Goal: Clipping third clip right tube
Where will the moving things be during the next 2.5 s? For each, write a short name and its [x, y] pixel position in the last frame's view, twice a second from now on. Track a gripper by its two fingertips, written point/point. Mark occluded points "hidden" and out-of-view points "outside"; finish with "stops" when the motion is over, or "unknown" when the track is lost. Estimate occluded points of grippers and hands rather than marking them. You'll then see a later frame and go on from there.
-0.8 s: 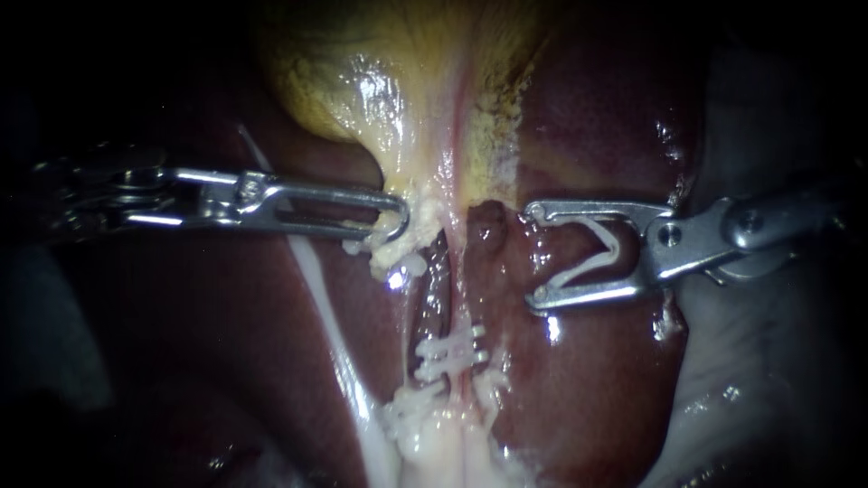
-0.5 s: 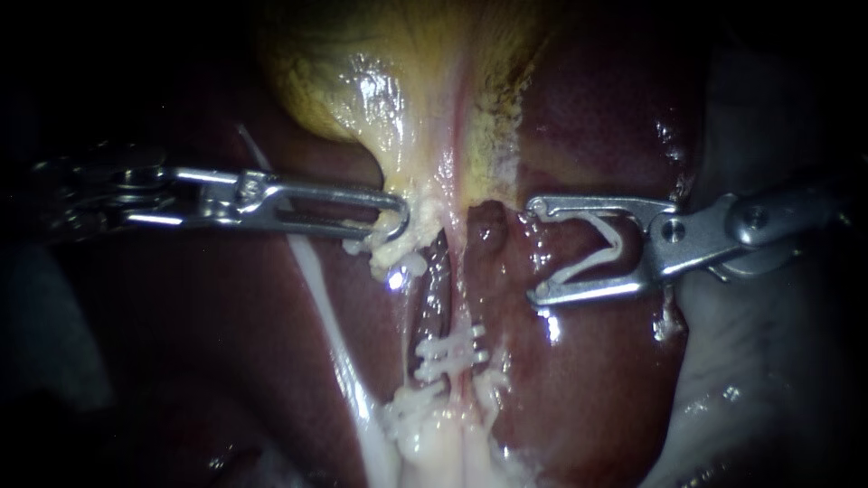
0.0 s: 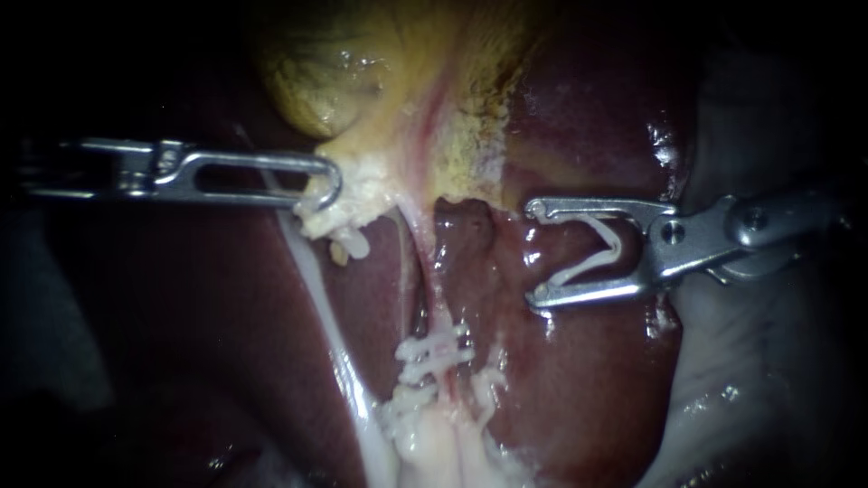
white V-shaped surgical clip: [576, 252] [544, 250] [496, 252] [456, 256] [440, 259] [428, 260]
right gripper: [529, 209]/[530, 300] [500, 212]/[492, 291] [457, 219]/[445, 287] [420, 227]/[407, 290] [404, 232]/[391, 290] [391, 235]/[380, 289]

